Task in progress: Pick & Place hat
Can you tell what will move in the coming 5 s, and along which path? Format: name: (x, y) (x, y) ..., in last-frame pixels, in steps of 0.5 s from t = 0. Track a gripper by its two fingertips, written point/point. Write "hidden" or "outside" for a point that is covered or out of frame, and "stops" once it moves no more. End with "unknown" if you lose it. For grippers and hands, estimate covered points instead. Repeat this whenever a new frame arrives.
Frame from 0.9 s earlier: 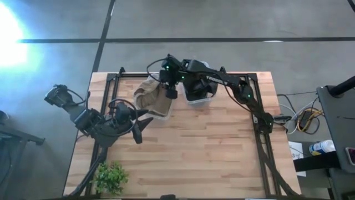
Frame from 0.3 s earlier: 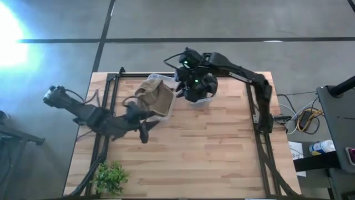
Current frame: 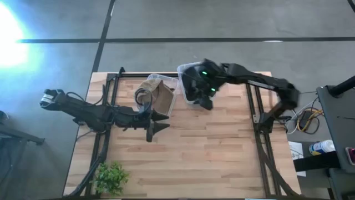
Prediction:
robot's left gripper: (168, 117)/(169, 124) (159, 107)/(160, 113) (145, 107)/(144, 112) (136, 110)/(134, 117) (139, 112)/(138, 117) (138, 107)/(138, 112) (140, 109)/(140, 115) (139, 113)/(139, 120) stops
robot's right gripper: (193, 103)/(193, 99) (215, 107)/(216, 103) (219, 108)/(220, 104) (214, 105)/(215, 101) (209, 108)/(210, 104) (205, 112)/(206, 109) (203, 117)/(204, 114) (204, 122)/(205, 119) (204, 123)/(206, 120) (202, 119)/(204, 115) (212, 108)/(213, 104)

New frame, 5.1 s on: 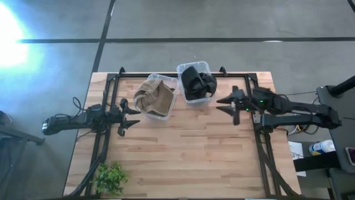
robot's right gripper: (216, 107)/(216, 102) (224, 113)/(224, 108) (226, 116)/(225, 110) (226, 117)/(226, 111) stops

